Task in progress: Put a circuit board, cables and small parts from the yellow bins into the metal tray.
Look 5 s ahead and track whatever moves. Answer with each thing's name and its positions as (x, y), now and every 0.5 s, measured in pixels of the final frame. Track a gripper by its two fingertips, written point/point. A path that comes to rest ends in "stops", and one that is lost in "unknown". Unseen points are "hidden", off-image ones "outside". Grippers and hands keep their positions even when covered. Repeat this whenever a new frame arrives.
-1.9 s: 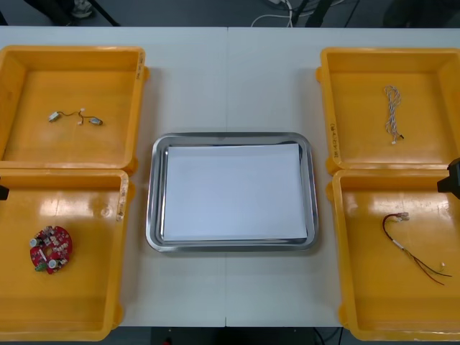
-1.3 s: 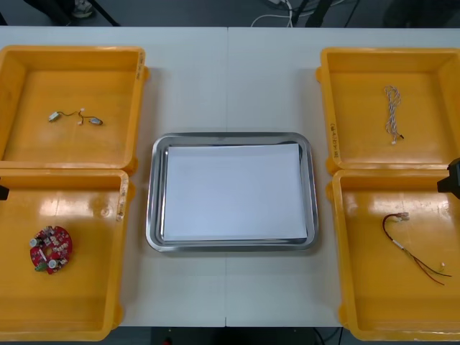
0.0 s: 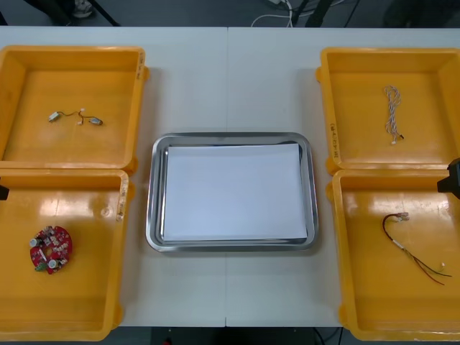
robot's left gripper: (6, 195)/outside (6, 195)/outside (6, 195)/outside (6, 195)/outside (6, 195)/outside (6, 196)/outside (9, 200)/outside (0, 230)/outside (8, 236)/outside (23, 246)/(4, 233) (30, 260)/(11, 245)
robot's right gripper: (439, 188)/outside (439, 188)/outside (439, 188)/outside (439, 188)/outside (439, 188)/outside (439, 188)/outside (445, 180)/outside (440, 192)/outside (433, 214)/(459, 215) (434, 238)/(459, 239) (423, 245)/(448, 243)

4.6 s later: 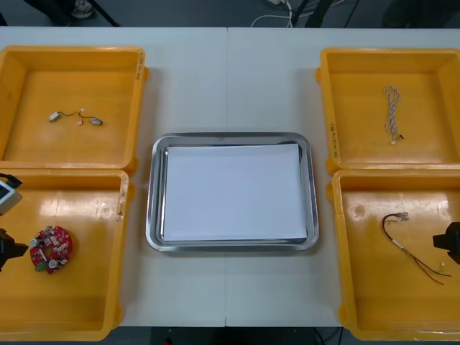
round red circuit board: (51, 249) (51, 249) (51, 249) (51, 249) (51, 249) (51, 249) (51, 249) (52, 250) (54, 250) (52, 251) (40, 244)
red and black wire harness: (410, 247) (410, 247) (410, 247) (410, 247) (410, 247) (410, 247) (410, 247) (410, 247) (411, 245) (418, 246) (438, 233)
robot's left gripper: (26, 250)/(7, 236) (34, 260)/(16, 246) (41, 271)/(25, 254) (48, 272)/(33, 255) (50, 274)/(34, 257) (48, 274)/(32, 258) (49, 277)/(34, 260) (49, 280)/(34, 265) (42, 273)/(40, 272) (41, 273)/(40, 272) (21, 270)/(20, 269)
robot's right gripper: (434, 242)/(459, 242) (422, 245)/(445, 241) (419, 251)/(439, 239) (405, 247)/(424, 234) (395, 239)/(413, 226) (394, 247)/(411, 234) (387, 250)/(403, 236) (394, 244)/(395, 243) (394, 236)/(394, 236) (402, 238)/(402, 238) (430, 230)/(430, 229)

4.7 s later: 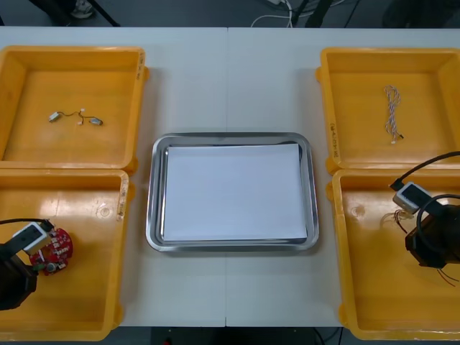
round red circuit board: (52, 252) (31, 238) (20, 225) (19, 219) (45, 189) (86, 162) (135, 159) (165, 171) (180, 184) (195, 198) (192, 198)
red and black wire harness: (421, 247) (450, 224) (457, 194) (457, 178) (439, 175) (414, 178) (391, 183) (381, 186) (377, 188) (373, 190) (373, 190)
robot's left gripper: (36, 274)/(35, 273) (13, 264)/(12, 263) outside outside (20, 205)/(18, 204) (69, 188)/(68, 187) (126, 181)/(124, 180) (154, 197)/(152, 196) (176, 211)/(175, 210) (179, 216)/(178, 215) (188, 224)/(171, 209)
robot's right gripper: (409, 238)/(410, 238) (443, 220)/(444, 220) outside outside (446, 171)/(447, 171) (401, 173)/(401, 172) (376, 176)/(376, 176) (364, 182)/(364, 181) (357, 185)/(357, 184) stops

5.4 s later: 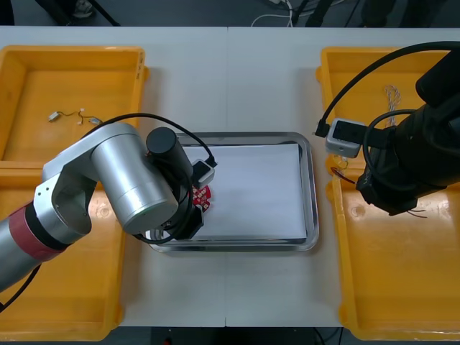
red and black wire harness: (374, 190) (339, 196) (302, 202) (280, 210) (267, 218) stops
robot's left gripper: (192, 224)/(174, 210) (170, 209)/(150, 195) (137, 167)/(114, 157) (84, 143)/(61, 135) (35, 138)/(10, 129) (21, 135)/(0, 124) (20, 115)/outside (44, 104)/(23, 98) (64, 112)/(45, 102) (65, 119)/(46, 109) (64, 122)/(45, 112)
robot's right gripper: (359, 187)/(359, 187) (323, 195)/(323, 194) (282, 209)/(282, 208) (261, 211)/(262, 210) (256, 219)/(256, 219) (254, 216)/(254, 216) (254, 226)/(255, 210) (264, 232)/(265, 208) (284, 219)/(289, 194) (284, 170)/(294, 147) (335, 127)/(352, 111)

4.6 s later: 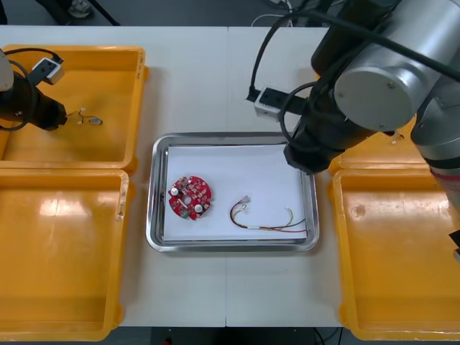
small motor with long wire: (63, 116) (64, 118) (65, 120) (62, 119) (48, 114) (47, 105) (75, 105) (119, 114) (155, 133) (176, 146) (185, 153)
robot's left gripper: (63, 121)/(44, 112) (63, 120)/(46, 111) (58, 117)/(54, 115) (54, 125)/(50, 123) (34, 112)/(29, 110) (29, 112)/(24, 109) (62, 105)/(57, 103) (107, 118)/(101, 117) (142, 141)/(136, 140) (165, 151)/(160, 150) (177, 155)/(173, 154)
robot's right gripper: (292, 162)/(303, 140) (343, 119)/(360, 104) (378, 96)/(401, 84) (409, 94)/(435, 87) (424, 91)/(451, 88) (420, 85)/(446, 85) (408, 86)/(431, 87) (397, 89)/(419, 91) (388, 101)/(408, 104) (379, 115)/(399, 119) (380, 116)/(396, 119)

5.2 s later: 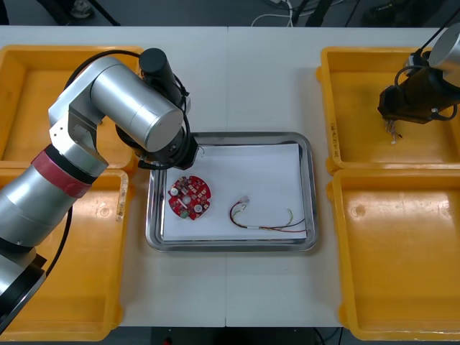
white twisted cable bundle: (392, 115) (395, 109) (397, 103) (412, 90) (429, 85) (400, 64) (361, 91) (319, 130) (296, 148) (275, 150) (262, 152)
robot's left gripper: (177, 157)/(173, 156) (186, 159)/(165, 154) (186, 159)/(165, 153) (169, 148)/(146, 144) (126, 121)/(101, 118) (88, 118)/(64, 115) (84, 108)/(62, 104) (90, 113)/(69, 109) (92, 118)/(72, 114) (103, 121)/(83, 118) (107, 122)/(87, 119)
robot's right gripper: (386, 117)/(390, 118) (388, 115)/(388, 115) (395, 104)/(396, 104) (411, 88)/(411, 88) (429, 84)/(429, 84) (402, 54)/(402, 54) (360, 86)/(360, 86) (314, 129)/(315, 129) (296, 153)/(296, 152) (275, 146)/(276, 145) (266, 149)/(266, 148)

